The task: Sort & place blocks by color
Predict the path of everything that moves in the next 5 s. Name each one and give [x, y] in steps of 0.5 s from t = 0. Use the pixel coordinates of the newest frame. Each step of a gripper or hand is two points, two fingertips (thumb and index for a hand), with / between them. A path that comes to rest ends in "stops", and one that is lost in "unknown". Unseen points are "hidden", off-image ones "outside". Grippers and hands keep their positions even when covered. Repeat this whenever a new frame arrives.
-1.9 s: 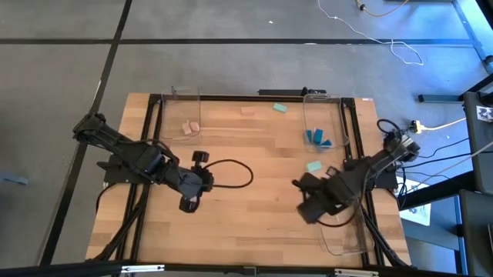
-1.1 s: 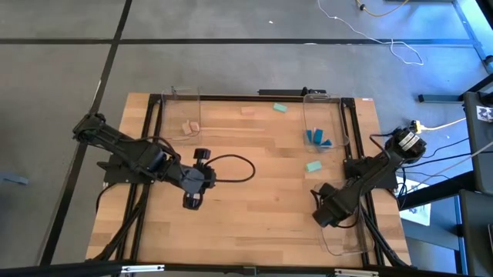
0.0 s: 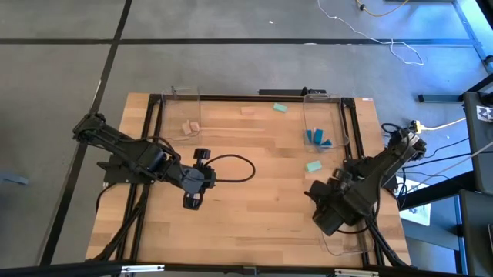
mint green block: [313, 166] hidden [313, 166] [313, 166] [313, 166] [313, 166] [305, 165] [297, 164] hidden hidden hidden
robot's right gripper: [321, 199]/[326, 189] [307, 171]/[313, 162] [304, 157]/[309, 149] [302, 161]/[309, 155] [306, 166]/[314, 162] [303, 170]/[311, 167] [302, 171]/[309, 168] [282, 169]/[289, 165] [278, 171]/[282, 165] [285, 169]/[285, 160] [287, 167]/[285, 159]

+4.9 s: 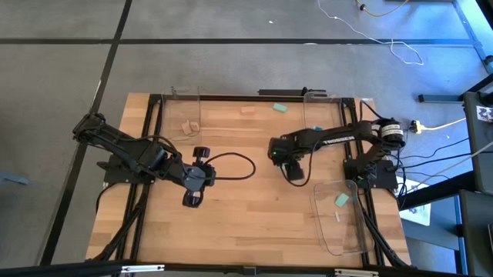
robot's right gripper: [287, 166]/[285, 158] [284, 167]/[282, 158] [281, 169]/[280, 161] [278, 170]/[276, 162] [275, 169]/[273, 161] [276, 169]/[274, 160] [275, 173]/[273, 163] [275, 170]/[274, 164] [290, 166]/[289, 159] [310, 174]/[310, 167] [347, 202]/[350, 196]

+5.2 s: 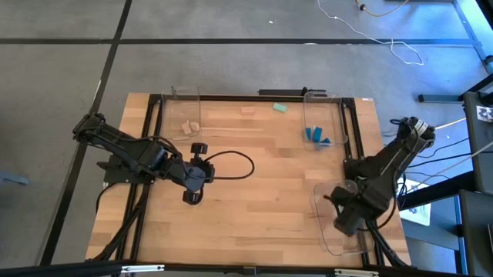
hand on the left: outside outside outside outside outside [203, 272]/[210, 260] [203, 274]/[210, 261] [206, 275]/[213, 265] [207, 275]/[214, 270] [210, 275]/[212, 269] [214, 274]/[210, 264]
robot's left gripper: [213, 173]/[212, 177] [215, 166]/[214, 171] [219, 153]/[219, 157] [232, 115]/[233, 119] [242, 99]/[242, 102] [241, 105]/[241, 107] [237, 97]/[237, 100] [244, 108]/[245, 112] [243, 116]/[243, 119] stops
robot's right gripper: [350, 215]/[354, 209] [344, 220]/[347, 215] [344, 221]/[350, 212] [338, 218]/[346, 207] [323, 215]/[330, 204] [323, 216]/[330, 204] [323, 216]/[330, 204] [320, 212]/[327, 200] [313, 193]/[321, 182] [311, 192]/[320, 182] [319, 208]/[327, 198]

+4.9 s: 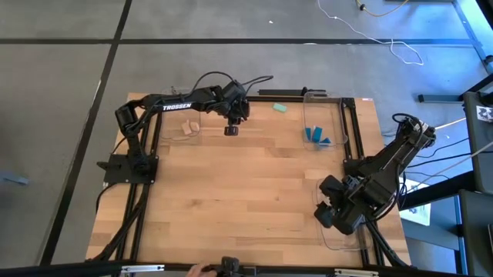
hand on the left: [214, 273]/[207, 263] [214, 275]/[220, 268] outside outside outside outside outside outside outside outside outside
robot's left gripper: [244, 117]/[244, 120] [245, 116]/[244, 126] [249, 102]/[248, 114] [250, 100]/[249, 110] [250, 103]/[249, 114] [248, 104]/[247, 114] [244, 103]/[244, 113] [245, 104]/[245, 113] [246, 103]/[246, 113] [248, 103]/[248, 113] [246, 108]/[246, 114]
robot's right gripper: [317, 206]/[326, 196] [318, 212]/[326, 201] [316, 214]/[324, 203] [317, 215]/[323, 203] [307, 197]/[314, 184] [304, 184]/[312, 171] stops

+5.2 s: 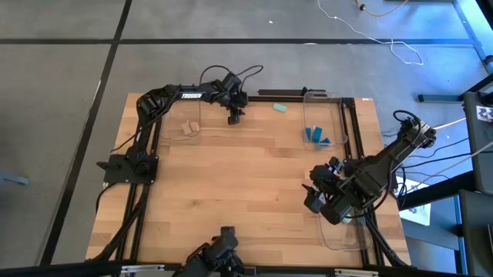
pink block: [248, 111] [246, 112] [238, 121] hidden hidden hidden hidden [175, 116] stops
robot's left gripper: [245, 108]/[245, 113] [240, 112]/[240, 117] [235, 117]/[235, 122] [223, 120]/[223, 125] [192, 110]/[194, 115] [178, 109]/[182, 112] [175, 114]/[180, 118] [176, 113]/[182, 116] [186, 113]/[191, 117] [201, 105]/[205, 110] [203, 108]/[207, 114]
robot's right gripper: [302, 185]/[310, 173] [302, 185]/[310, 173] [303, 185]/[310, 173] [301, 175]/[310, 163] [300, 168]/[310, 157] [300, 168]/[309, 157] [300, 168]/[309, 157] [300, 168]/[309, 157] [295, 157]/[306, 147] [270, 115]/[281, 109] [270, 103]/[270, 103]

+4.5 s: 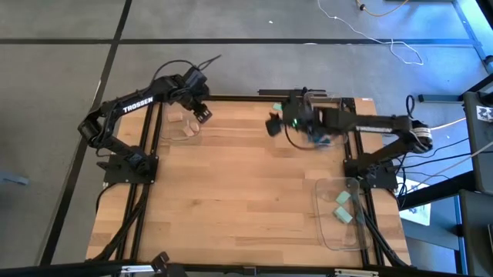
mint green block: [280, 108] hidden hidden hidden hidden hidden hidden hidden hidden [262, 142] [261, 142]
robot's right gripper: [270, 115]/[281, 109] [270, 103]/[270, 103] [275, 107]/[275, 107] [278, 109]/[278, 109] [280, 110]/[280, 110] [271, 125]/[271, 125] [264, 144]/[264, 144] [260, 144]/[261, 140] [264, 153]/[264, 143] [263, 148]/[263, 139] [266, 148]/[266, 140]

